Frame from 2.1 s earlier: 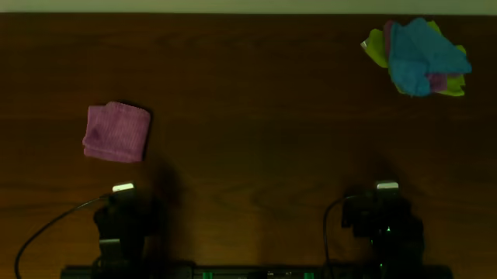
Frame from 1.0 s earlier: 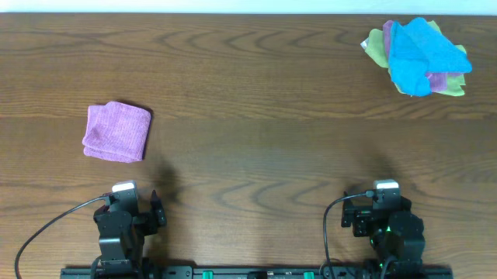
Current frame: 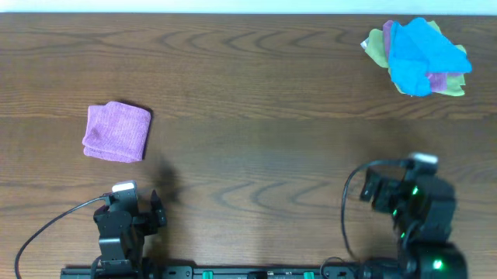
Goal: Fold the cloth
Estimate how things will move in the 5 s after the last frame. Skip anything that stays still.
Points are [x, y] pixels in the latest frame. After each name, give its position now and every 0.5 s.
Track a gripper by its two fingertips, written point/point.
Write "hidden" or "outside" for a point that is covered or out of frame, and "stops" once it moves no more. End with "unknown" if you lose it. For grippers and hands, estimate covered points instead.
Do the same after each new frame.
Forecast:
blue cloth: [423, 57] [423, 57] [423, 57] [423, 57] [423, 57] [423, 57] [419, 57] [415, 58] [389, 63] [341, 71] [280, 84]
robot's right gripper: [371, 167]/[413, 177] [399, 122]/[438, 141] [434, 74]/[472, 95] [446, 40]/[484, 59] [428, 38]/[458, 55] [409, 50]/[432, 65] [407, 54]/[418, 61] [416, 55]/[416, 55] [396, 57]/[396, 57] [329, 57]/[329, 57] [271, 78]/[272, 77]

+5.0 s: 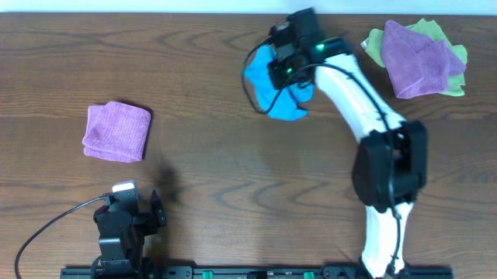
blue cloth: [280, 84] [271, 88] [262, 93] [262, 93] [262, 93] [262, 93] [262, 93] [262, 94] [262, 96] [270, 107] [275, 117]
robot's right gripper: [271, 78]/[272, 77] [221, 106]/[248, 89] [218, 82]/[249, 67] [279, 88]/[311, 80] [286, 114]/[308, 111] [281, 114]/[300, 111] [281, 113]/[301, 109] [276, 119]/[294, 114] [285, 126]/[285, 126] [293, 145]/[293, 145] [311, 151]/[311, 151]

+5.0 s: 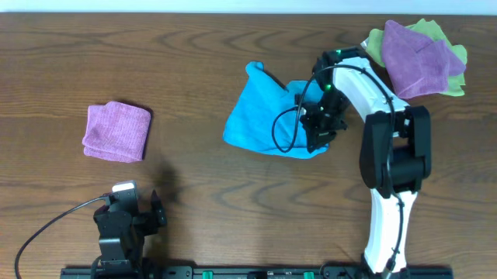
blue cloth: [275, 117] [286, 129] [286, 129] [286, 129] [286, 129] [286, 129] [288, 125] [291, 119] [294, 116] stops
robot's left gripper: [111, 194]/[148, 183] [111, 194]/[148, 183] [111, 194]/[148, 183] [111, 194]/[148, 183] [111, 194]/[148, 183] [111, 194]/[148, 183] [114, 193]/[151, 183] [126, 193]/[159, 180] [131, 193]/[161, 178] [143, 178]/[171, 168] [159, 148]/[190, 138]
robot's right gripper: [311, 151]/[311, 151] [309, 148]/[328, 142] [312, 101]/[333, 94] [315, 99]/[333, 94] [313, 87]/[328, 83] [314, 91]/[317, 91] [325, 84]/[325, 84] [346, 77]/[346, 77] [342, 80]/[363, 79] [343, 63]/[372, 65] [392, 96]/[420, 105]

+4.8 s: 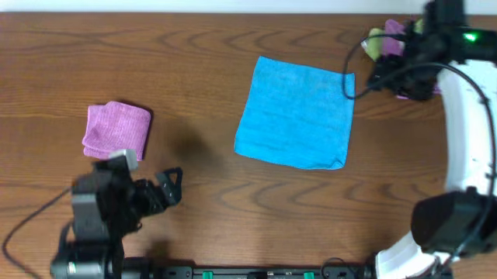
robot's left gripper: [144, 168]/[176, 155] [175, 141]/[202, 129] [200, 143]/[227, 127] [209, 138]/[233, 122] [222, 141]/[246, 126] [227, 142]/[250, 126] [238, 144]/[262, 129] [242, 144]/[266, 132] [242, 143]/[262, 133] [247, 142]/[256, 137] [251, 144]/[252, 144]
robot's right gripper: [372, 85]/[400, 93] [380, 144]/[408, 154] [358, 144]/[375, 157] [350, 142]/[361, 157] [344, 144]/[357, 159] [339, 152]/[352, 166] [333, 152]/[346, 165] [335, 153]/[347, 166] [334, 157]/[344, 168] [338, 165]/[340, 168] [339, 166]/[339, 166]

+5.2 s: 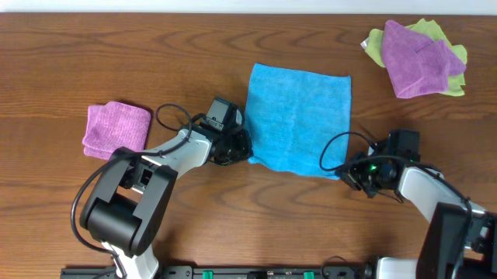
blue cloth: [298, 122] [294, 136] [292, 142] [293, 134] [292, 123] [291, 118] [291, 114] [291, 113] [291, 112] [282, 111] [273, 110]
robot's left gripper: [252, 151]/[252, 151] [246, 170]/[246, 170] [243, 170]/[244, 170] [249, 156]/[250, 156] [244, 126]/[244, 126] [249, 103]/[249, 102] [247, 92]/[248, 92] [248, 90]/[248, 90] [248, 91]/[248, 91] [231, 89]/[255, 78] [223, 95]/[248, 84]
robot's right gripper: [337, 174]/[337, 174] [340, 186]/[340, 186] [342, 191]/[342, 191] [346, 170]/[346, 170] [346, 147]/[346, 147] [348, 127]/[348, 127] [346, 113]/[346, 113] [345, 111]/[345, 111] [343, 111]/[343, 111] [345, 107]/[356, 117] [346, 107]/[358, 118]

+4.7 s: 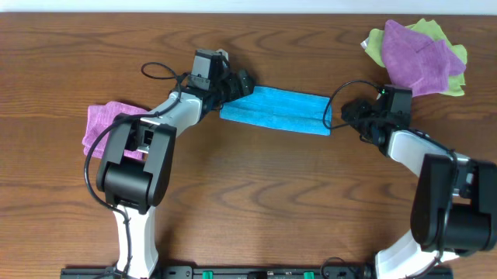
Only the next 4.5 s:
blue cloth: [276, 109] [270, 111] [270, 111] [270, 111] [270, 111] [270, 111] [270, 111] [266, 110] [261, 108] [256, 107]
robot's left gripper: [228, 88]/[253, 77] [217, 99]/[244, 88] [218, 90]/[232, 86] [235, 86]/[236, 86] [232, 94]/[232, 94] [231, 101]/[231, 100] stops
robot's right gripper: [344, 107]/[356, 118] [346, 108]/[357, 119] [341, 112]/[349, 121] [334, 113]/[343, 122] [325, 117]/[335, 126] [318, 123]/[328, 132] [310, 113]/[320, 123] [313, 115]/[313, 115] [300, 104]/[300, 104] [276, 103]/[276, 103]

